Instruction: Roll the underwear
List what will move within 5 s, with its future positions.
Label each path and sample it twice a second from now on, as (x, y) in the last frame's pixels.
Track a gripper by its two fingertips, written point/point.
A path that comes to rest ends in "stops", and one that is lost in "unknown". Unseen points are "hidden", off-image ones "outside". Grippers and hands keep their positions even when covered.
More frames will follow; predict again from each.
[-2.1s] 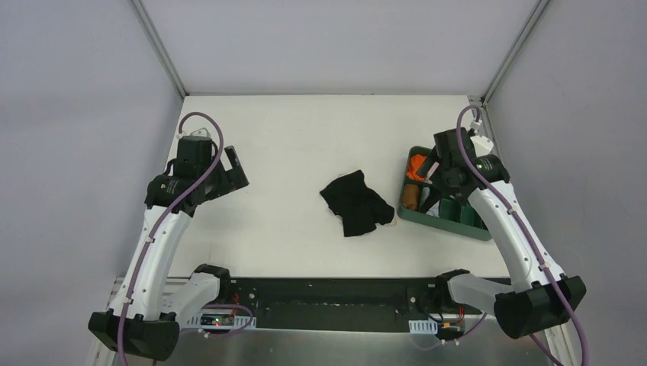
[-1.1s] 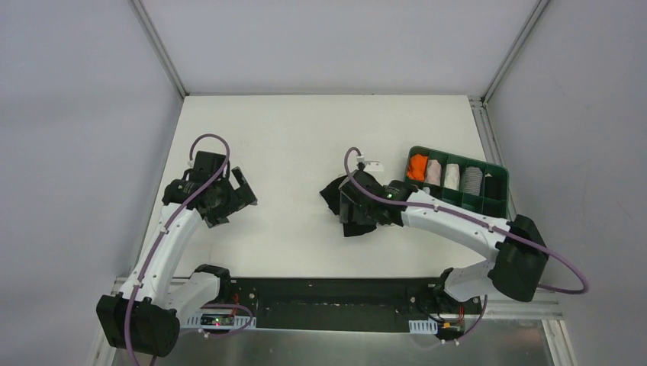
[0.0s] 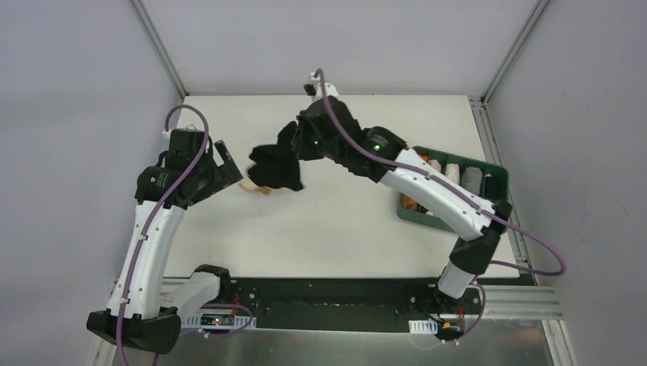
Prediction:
black underwear with beige waistband: (276, 164) (309, 199) (322, 213) (322, 213) (307, 203) (279, 187) (311, 195) (321, 195) stops
robot's left gripper: (206, 192)/(238, 176) (201, 193)/(234, 180) (263, 207)/(287, 200) (293, 203)/(299, 200) (290, 147)/(291, 147) (267, 199)/(268, 199) (322, 183)/(344, 176) (301, 191)/(314, 188) (312, 196)/(322, 196) (319, 198)/(320, 198) (317, 173)/(318, 173)
robot's right gripper: (294, 144)/(294, 144) (354, 211)/(376, 216) (335, 208)/(356, 213) (332, 215)/(354, 221) (338, 207)/(359, 215) (343, 208)/(364, 217) (368, 192)/(387, 204) (363, 207)/(383, 218) (360, 207)/(381, 219) (360, 207)/(381, 218) (344, 203)/(361, 217)

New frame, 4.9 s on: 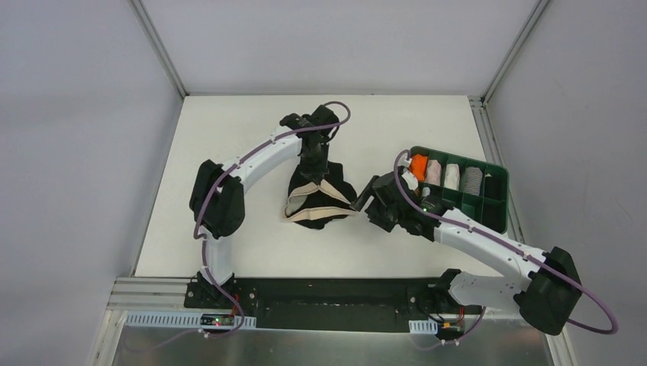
black underwear with beige waistband: (320, 196) (318, 186) (318, 182) (318, 183) (312, 153) (304, 120) (300, 202) stops
robot's left gripper: (318, 182)/(320, 182) (313, 156)/(315, 156) (314, 147)/(315, 146) (311, 147)/(312, 146) (292, 131)/(293, 130) (262, 107)/(263, 106) (243, 237)/(268, 222) (246, 249)/(261, 236) (256, 250)/(267, 241) (255, 236)/(256, 235) (253, 237)/(254, 236)
robot's right gripper: (352, 205)/(371, 218) (327, 200)/(342, 216) (319, 206)/(332, 219) (325, 219)/(329, 222) (339, 188)/(340, 188) (349, 126)/(349, 126) (345, 220)/(366, 219) (359, 213)/(373, 221) (349, 218)/(361, 227) (349, 227)/(359, 235) (340, 229)/(342, 231)

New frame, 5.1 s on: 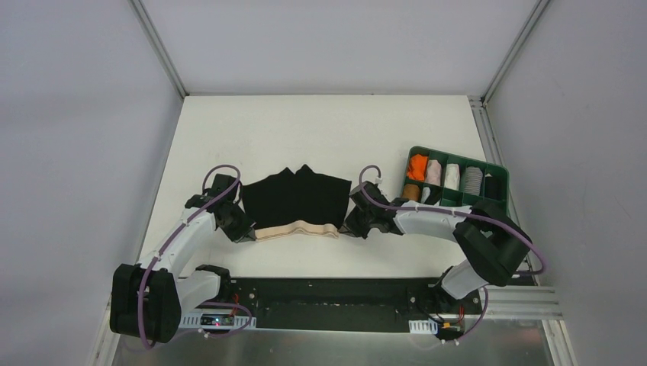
black underwear with beige waistband: (297, 203) (303, 204) (306, 200) (310, 161) (312, 132) (306, 155) (300, 179) (307, 188) stops
robot's left gripper: (253, 237)/(254, 236) (254, 227)/(255, 226) (258, 232)/(259, 232) (257, 129)/(258, 128) (263, 176)/(264, 175) (233, 168)/(234, 167) (261, 115)/(263, 115) (321, 159)/(346, 155) (295, 214)/(309, 206) (300, 225)/(312, 217) (280, 225)/(291, 216)
robot's right gripper: (340, 230)/(340, 231) (360, 224)/(360, 224) (364, 224)/(364, 224) (373, 122)/(373, 122) (371, 179)/(371, 179) (325, 204)/(325, 204) (282, 203)/(283, 203) (353, 204)/(362, 213) (359, 168)/(372, 174) (349, 171)/(365, 170) (352, 171)/(369, 167)

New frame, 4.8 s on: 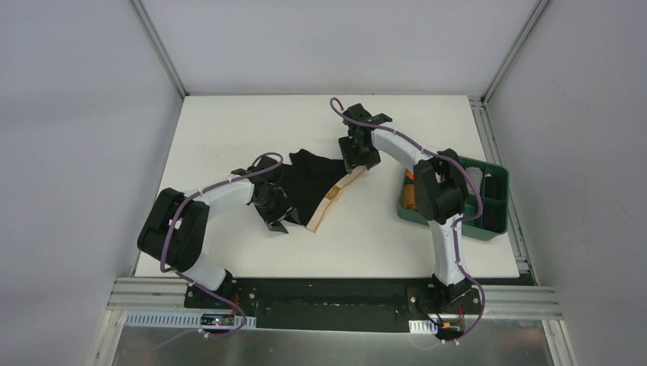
robot's left gripper: (287, 230)/(298, 221) (278, 207)/(289, 200) (273, 174)/(287, 166) (261, 213)/(282, 200) (258, 235)/(268, 229) (263, 231)/(272, 227) (266, 229)/(270, 227) stops
robot's right gripper: (352, 171)/(368, 168) (355, 167)/(372, 163) (363, 167)/(364, 167) (362, 204)/(363, 204) (357, 221)/(365, 226) (361, 220)/(371, 227) (356, 221)/(363, 227) (355, 221)/(361, 225) (367, 223)/(379, 229) (395, 204)/(407, 210) (363, 227)/(375, 234)

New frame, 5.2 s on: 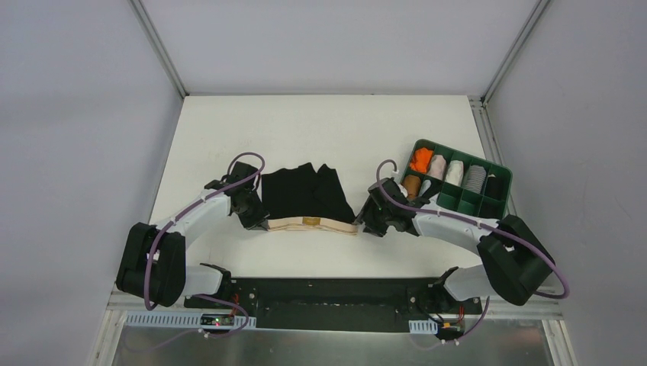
black underwear with beige waistband: (306, 199) (305, 200) (300, 155) (300, 166) (303, 195) (306, 224) (307, 225) (310, 211) (313, 204) stops
robot's left gripper: (267, 227)/(268, 226) (266, 227)/(267, 227) (258, 138)/(259, 137) (246, 147)/(247, 146) (239, 231)/(263, 213) (261, 218)/(266, 214) (263, 231)/(267, 227) (280, 185)/(284, 183) (286, 174)/(301, 172) (302, 224)/(321, 232) (314, 243)/(328, 256)
robot's right gripper: (353, 222)/(364, 229) (354, 231)/(354, 231) (352, 139)/(352, 139) (352, 159)/(352, 160) (350, 228)/(367, 232) (342, 211)/(342, 211) (349, 217)/(349, 217) (349, 227)/(349, 227) (355, 198)/(362, 201) (390, 199)/(399, 205) (402, 199)/(410, 206)

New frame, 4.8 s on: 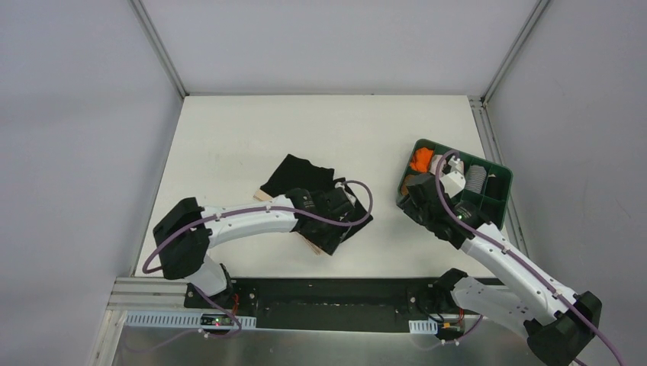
black underwear with beige waistband: (313, 203) (313, 203) (313, 204) (313, 207) (313, 208) (315, 210) (320, 218) (325, 223) (322, 220) (319, 218) (316, 215)
robot's left gripper: (313, 236)/(331, 249) (317, 245)/(326, 254) (319, 247)/(320, 248) (323, 248)/(324, 248) (322, 250)/(323, 251) (321, 251)/(322, 252) (327, 261)/(328, 262) (326, 257)/(327, 258) (303, 233)/(304, 233) (288, 237)/(289, 237) (283, 238)/(284, 238)
robot's right gripper: (402, 199)/(410, 206) (401, 200)/(409, 207) (384, 213)/(392, 221) (367, 231)/(375, 241) (361, 226)/(367, 235) (366, 231)/(366, 231) (372, 221)/(372, 221) (374, 215)/(374, 215) (343, 186)/(343, 186) (319, 182)/(320, 182) (310, 182)/(310, 182)

